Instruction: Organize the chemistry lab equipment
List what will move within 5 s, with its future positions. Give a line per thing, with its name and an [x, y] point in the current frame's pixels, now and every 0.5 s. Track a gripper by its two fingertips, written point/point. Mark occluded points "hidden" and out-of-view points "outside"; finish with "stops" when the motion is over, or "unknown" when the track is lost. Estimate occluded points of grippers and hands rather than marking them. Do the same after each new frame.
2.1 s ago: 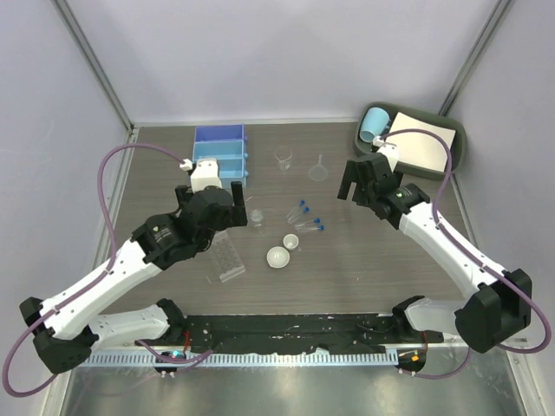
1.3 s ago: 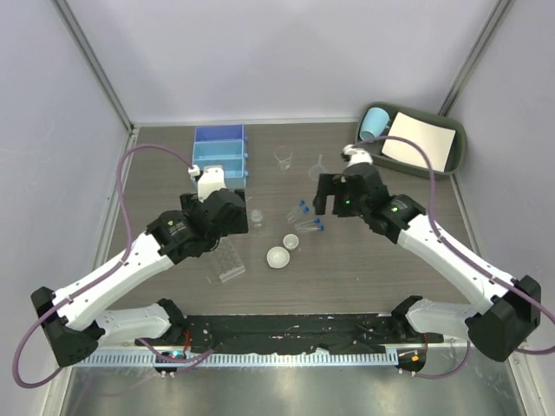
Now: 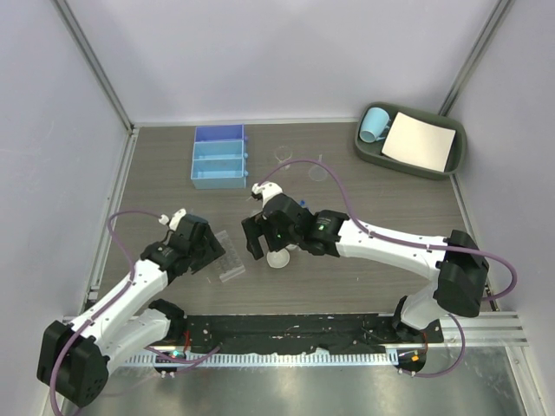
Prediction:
clear test tube rack: [225, 257] [225, 257] [225, 256] [225, 255] [224, 254] [224, 251] [217, 251] [212, 245] [234, 232] [281, 223] [331, 224]
robot's left gripper: [206, 261]/[222, 250] [206, 264]/[220, 254] [209, 261]/[216, 256] [208, 262]/[217, 255] [211, 259]/[215, 256] [214, 254]/[215, 254] [205, 251]/[206, 251] [203, 244]/[203, 244] [223, 231]/[223, 231] [265, 213]/[265, 213] [333, 213]/[334, 213]
robot's right gripper: [249, 247]/[275, 233] [247, 252]/[272, 237] [245, 258]/[270, 242] [244, 262]/[269, 246] [244, 265]/[268, 249] [243, 268]/[267, 252] [242, 270]/[266, 254] [257, 264]/[282, 249] [289, 248]/[319, 238] [325, 236]/[356, 235] [364, 222]/[396, 230]

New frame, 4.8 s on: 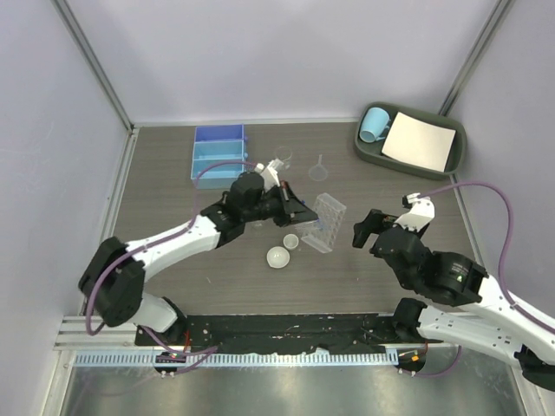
clear test tube rack: [323, 223] [346, 227] [368, 230] [369, 235] stops
robot's left gripper: [315, 215]/[316, 215] [357, 215]/[357, 215] [363, 222]/[364, 222] [365, 227]/[365, 227] [363, 227]/[364, 225] [357, 229]/[363, 225] [351, 229]/[359, 225] [337, 209]/[348, 207] [299, 207]/[318, 209] [280, 197]/[294, 201] [278, 201]/[291, 208]
robot's right gripper: [356, 226]/[387, 232] [366, 217]/[399, 225] [362, 216]/[395, 223] [358, 220]/[391, 225] [357, 221]/[389, 226] [356, 222]/[389, 227] [354, 223]/[386, 227] [343, 222]/[376, 225] [332, 225]/[364, 226] [327, 231]/[358, 232] [327, 237]/[357, 236]

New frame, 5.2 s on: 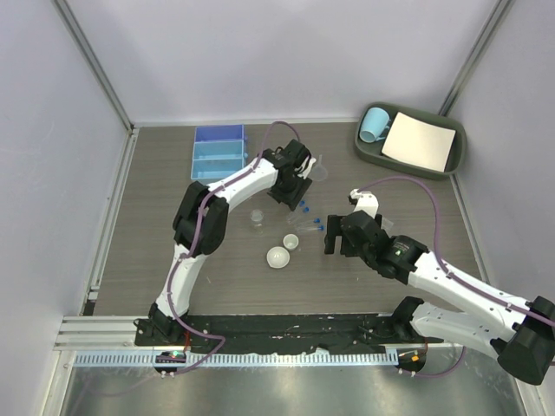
blue-capped test tube: [296, 210] [296, 210] [295, 209] [292, 207] [290, 203] [290, 200] [286, 229] [282, 258] [281, 265] stops
robot's left gripper: [281, 202]/[294, 209] [284, 204]/[297, 211] [283, 205]/[294, 212] [284, 206]/[290, 209] [284, 206]/[286, 208] [291, 197]/[294, 198] [293, 237]/[295, 238] [281, 263]/[282, 265] [279, 269]/[280, 270] stops
robot's right gripper: [327, 240]/[357, 239] [326, 240]/[355, 238] [325, 240]/[355, 239] [326, 241]/[356, 241] [330, 242]/[360, 241] [324, 244]/[351, 240] [316, 259]/[336, 246] [302, 273]/[315, 257] [283, 274]/[292, 256] [278, 263]/[285, 250] [279, 260]/[284, 251]

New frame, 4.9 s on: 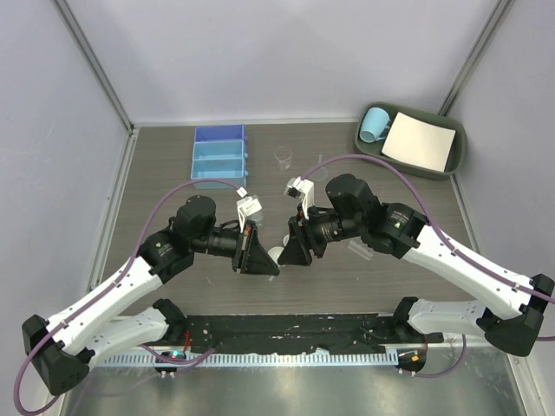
blue-capped test tube: [280, 266] [282, 265] [296, 247] hidden hidden hidden hidden hidden hidden hidden hidden
robot's left gripper: [278, 269]/[279, 271] [278, 266]/[281, 271] [257, 222]/[280, 234] [226, 215]/[257, 222] [225, 218]/[256, 226] [226, 220]/[257, 227] [226, 220]/[257, 228] [226, 221]/[256, 228] [226, 221]/[256, 228] [227, 221]/[257, 228] [236, 224]/[266, 231]
robot's right gripper: [279, 260]/[284, 251] [281, 256]/[283, 254] [290, 243]/[292, 241] [345, 186]/[349, 186] [368, 190]/[372, 190] [373, 200]/[377, 200] [375, 202]/[379, 203] [376, 206]/[379, 207] [375, 209]/[378, 210] [369, 210]/[383, 213] [370, 201]/[391, 206]

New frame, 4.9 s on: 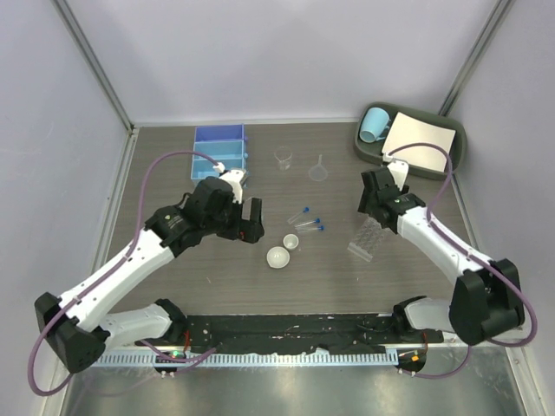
blue-capped test tube: [298, 216] [298, 216] [298, 216] [298, 216] [298, 216] [298, 216] [299, 213] [303, 212] [306, 215] [266, 321] [260, 320]
robot's left gripper: [233, 224]/[263, 231] [259, 197]/[288, 207] [268, 193]/[291, 209] [276, 201]/[294, 218] [281, 207]/[296, 223] [284, 209]/[295, 221] [287, 213]/[291, 216] [292, 213]/[295, 215] [295, 224]/[298, 227] [285, 257]/[287, 260] [286, 253]/[289, 257]
robot's right gripper: [370, 206]/[390, 211] [348, 204]/[370, 205] [348, 210]/[370, 211] [348, 218]/[370, 219] [349, 219]/[371, 219] [350, 222]/[372, 222] [351, 223]/[373, 223] [342, 222]/[363, 221] [334, 246]/[350, 238] [318, 262]/[329, 253] [317, 264]/[328, 256]

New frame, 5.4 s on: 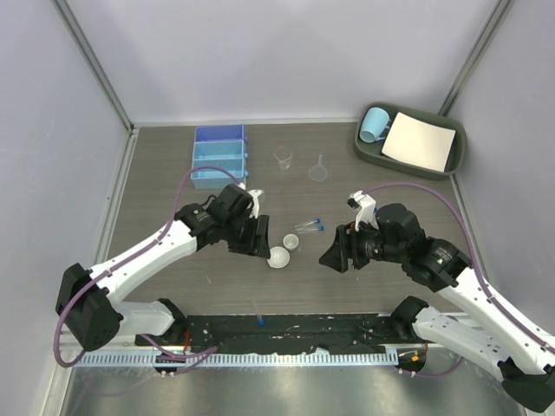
blue-capped test tube: [258, 311] [258, 310] [258, 310] [258, 311] [258, 312] [257, 316] [272, 293] [275, 257] [280, 242] [286, 220] [290, 208]
robot's left gripper: [255, 253]/[270, 255] [241, 270]/[257, 270] [247, 296]/[263, 298] [249, 297]/[261, 298] [248, 300]/[257, 299] [254, 302]/[258, 301] [270, 277]/[274, 276] [270, 241]/[273, 240] [272, 230]/[274, 228] [274, 201]/[275, 199] [277, 193]/[277, 191]
robot's right gripper: [320, 260]/[334, 253] [321, 258]/[335, 251] [320, 257]/[335, 250] [320, 257]/[335, 250] [320, 258]/[335, 251] [320, 258]/[335, 251] [322, 257]/[337, 250] [321, 259]/[333, 253] [311, 243]/[321, 241] [304, 226]/[313, 226] [300, 215]/[309, 215]

